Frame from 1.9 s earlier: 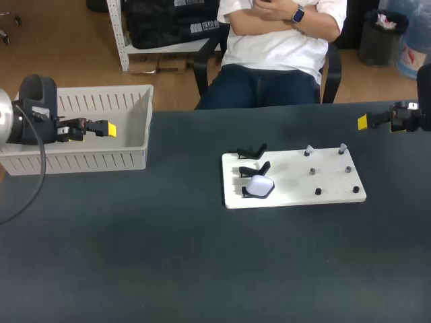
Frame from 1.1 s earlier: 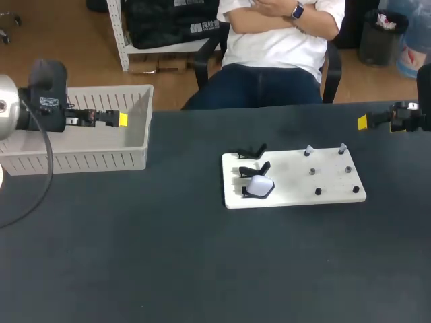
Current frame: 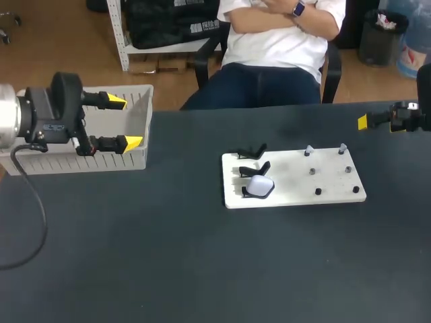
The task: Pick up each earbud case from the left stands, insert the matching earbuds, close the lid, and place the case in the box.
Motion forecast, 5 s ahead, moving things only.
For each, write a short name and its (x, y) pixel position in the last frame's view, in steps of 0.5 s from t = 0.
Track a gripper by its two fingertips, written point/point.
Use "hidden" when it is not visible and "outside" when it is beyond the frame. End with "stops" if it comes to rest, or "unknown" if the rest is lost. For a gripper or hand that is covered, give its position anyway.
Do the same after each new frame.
robot's left gripper: (125, 106)/(139, 139) (160, 132)/(173, 165) (205, 157)/(214, 191) (224, 167)/(230, 200) (230, 169)/(235, 201) (232, 168)/(237, 200) (247, 173)/(253, 204) (252, 177)/(257, 201) (256, 182)/(259, 197) (259, 182)/(262, 196) (259, 184)/(262, 195)

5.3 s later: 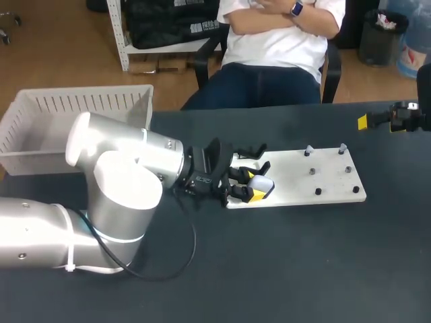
lavender earbud case: (260, 186) (260, 186) (259, 164) (263, 142) (281, 132) (289, 133) (290, 135) (284, 133) (281, 131) (282, 128) (282, 126)
robot's left gripper: (260, 184)/(263, 194) (260, 185)/(262, 193) (252, 165)/(254, 174) (263, 142)/(265, 151) (281, 128)/(283, 137) (291, 133)/(292, 142) (291, 137)/(292, 146) (286, 139)/(287, 148) (284, 131)/(285, 139) (285, 128)/(286, 136) (286, 128)/(287, 136)
robot's right gripper: (362, 126)/(391, 128) (362, 126)/(391, 128) (362, 126)/(391, 128) (329, 146)/(358, 145) (305, 153)/(333, 150) (299, 149)/(327, 145) (300, 145)/(329, 142) (306, 134)/(336, 130) (340, 138)/(374, 131) (349, 143)/(387, 134) (347, 148)/(384, 137)

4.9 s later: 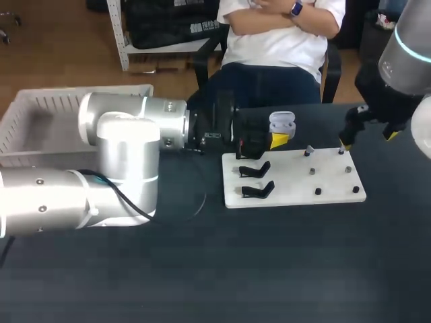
lavender earbud: (343, 148) (343, 148) (343, 148) (343, 148) (343, 148) (343, 148) hidden hidden hidden (356, 133) (351, 126)
robot's right gripper: (348, 147)/(386, 137) (339, 150)/(375, 136) (332, 154)/(366, 139) (337, 155)/(360, 144) (339, 156)/(357, 147) (340, 154)/(353, 148) (340, 153)/(352, 148) (341, 152)/(352, 147) (344, 150)/(350, 148) (354, 136)/(361, 133) (349, 129)/(356, 127)

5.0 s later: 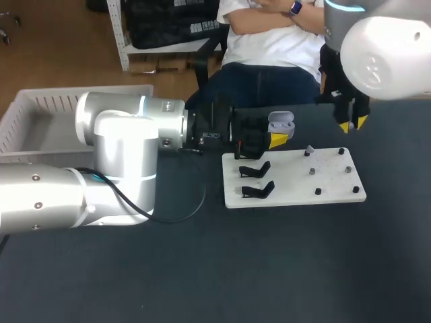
lavender earbud: (351, 126) (349, 123) (341, 126) (339, 125) (321, 123) (303, 122) (284, 120) (284, 121) stops
robot's right gripper: (349, 129)/(356, 127) (348, 125)/(356, 124) (339, 127)/(348, 128) (339, 127)/(346, 130) (313, 111)/(320, 114) (292, 109)/(299, 112) (286, 120)/(292, 122) (287, 120)/(294, 123) (287, 121)/(294, 123) (286, 125)/(293, 128) (282, 125)/(294, 128)

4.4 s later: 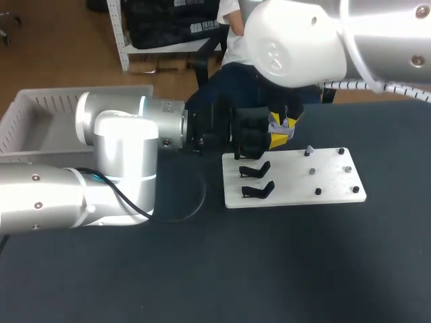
robot's right gripper: (286, 125)/(293, 127) (285, 125)/(292, 128) (276, 119)/(293, 125) (271, 111)/(319, 117) (282, 112)/(332, 119) (304, 103)/(352, 113) (336, 106)/(379, 120) (319, 133)/(357, 146) (295, 138)/(330, 149) (292, 145)/(327, 157) (301, 149)/(322, 157)

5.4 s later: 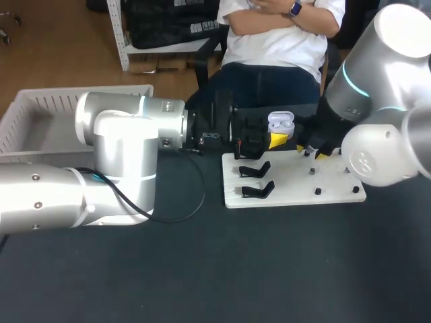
lavender earbud: (309, 149) (309, 149) (309, 149) (310, 149) (315, 147) (319, 146) (324, 143) (328, 139) (328, 134) (310, 125) (292, 117)
robot's right gripper: (302, 152)/(317, 157) (303, 153)/(314, 157) (305, 153)/(315, 157) (306, 152)/(316, 156) (307, 154)/(313, 157) (308, 150)/(314, 153) (329, 147)/(335, 149) (338, 140)/(346, 141) (324, 135)/(332, 134) (300, 122)/(308, 121) (289, 116)/(296, 115)

